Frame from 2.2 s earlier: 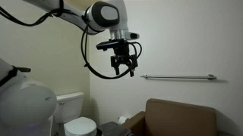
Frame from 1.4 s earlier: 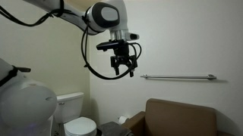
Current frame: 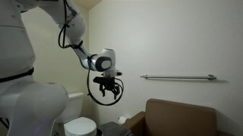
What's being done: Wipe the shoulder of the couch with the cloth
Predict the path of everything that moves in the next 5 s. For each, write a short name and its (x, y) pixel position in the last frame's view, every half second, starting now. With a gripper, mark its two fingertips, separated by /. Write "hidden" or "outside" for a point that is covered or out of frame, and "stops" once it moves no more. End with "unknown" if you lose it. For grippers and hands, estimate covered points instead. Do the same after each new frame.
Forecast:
grey cloth: (114, 131) (114, 131) (114, 131) (114, 131) (114, 131) (112, 132) (111, 133) (111, 133) (111, 133) (111, 133) (122, 132)
gripper: (115, 99)/(104, 96) (116, 102)/(106, 100) (118, 110)/(108, 108) (111, 122)/(102, 119) (118, 130)/(108, 127) (114, 133)/(105, 130) (111, 134)/(105, 133) (109, 134)/(107, 134) (109, 134)/(108, 134) (109, 134)/(108, 134) (116, 131)/(116, 130)

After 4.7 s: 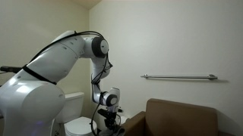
grey cloth: (112, 133) (131, 131) (134, 126) (136, 121) (133, 111) (125, 112) (115, 123) (111, 129) (111, 132) (120, 127) (129, 122)
gripper: (109, 134)/(109, 134) (130, 130)/(129, 130) (134, 132)/(133, 131) (129, 116)/(129, 116) (129, 101)/(128, 101) (119, 103)/(119, 103) (105, 117)/(104, 117) (102, 127)/(101, 126) outside (116, 130)/(115, 130) (127, 124)/(127, 124)

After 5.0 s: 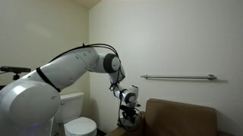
grey cloth: (129, 122) (134, 116) (131, 108) (120, 115) (109, 126) (107, 133) (110, 133) (119, 128) (129, 122) (134, 113) (135, 104)
gripper: (127, 124)/(127, 124) (136, 113)/(136, 113) (129, 101)/(129, 101) (116, 106)/(116, 106) (100, 121)/(100, 121) outside outside (117, 128)/(117, 128) (129, 123)/(128, 123) (139, 110)/(138, 110) (136, 96)/(135, 96)

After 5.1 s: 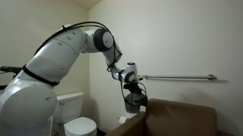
grey cloth: (136, 103) (126, 108) (112, 121) (104, 130) (104, 133) (109, 133) (119, 128) (129, 122) (133, 117) (135, 110) (130, 110)
gripper: (135, 96)/(135, 96) (125, 100)/(125, 99) (109, 111)/(109, 111) (97, 124)/(96, 124) outside outside (119, 128)/(118, 128) (130, 123)/(130, 123) (136, 116)/(136, 116) (138, 103)/(137, 103) (133, 100)/(132, 100)

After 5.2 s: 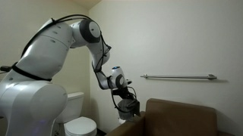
grey cloth: (128, 110) (115, 119) (105, 129) (104, 134) (110, 132) (121, 128) (130, 123) (135, 116) (137, 105) (131, 106) (122, 120)
gripper: (128, 102)/(128, 102) (113, 110)/(112, 110) (100, 122)/(100, 122) outside outside (117, 131)/(117, 130) (130, 125)/(129, 125) (137, 115)/(137, 115) (138, 97)/(138, 97) (132, 95)/(132, 95) (118, 114)/(117, 114)

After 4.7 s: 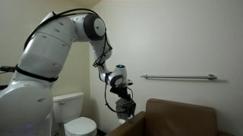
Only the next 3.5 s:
grey cloth: (126, 109) (119, 128) (117, 131) stops
gripper: (124, 101)/(123, 101) (114, 123)/(113, 123) (109, 132)/(109, 132) outside outside (122, 130)/(112, 125) (120, 118)/(110, 114) (115, 110)/(106, 106)

